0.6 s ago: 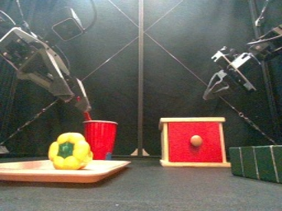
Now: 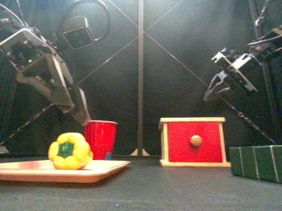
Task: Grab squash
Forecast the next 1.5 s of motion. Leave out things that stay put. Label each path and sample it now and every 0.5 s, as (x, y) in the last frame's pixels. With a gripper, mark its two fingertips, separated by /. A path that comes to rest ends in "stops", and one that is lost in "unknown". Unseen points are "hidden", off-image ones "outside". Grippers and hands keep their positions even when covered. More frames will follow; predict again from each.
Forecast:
left gripper: (69, 111)/(86, 125) (61, 147)/(80, 150) (65, 162)/(85, 158) (67, 163)/(87, 158)

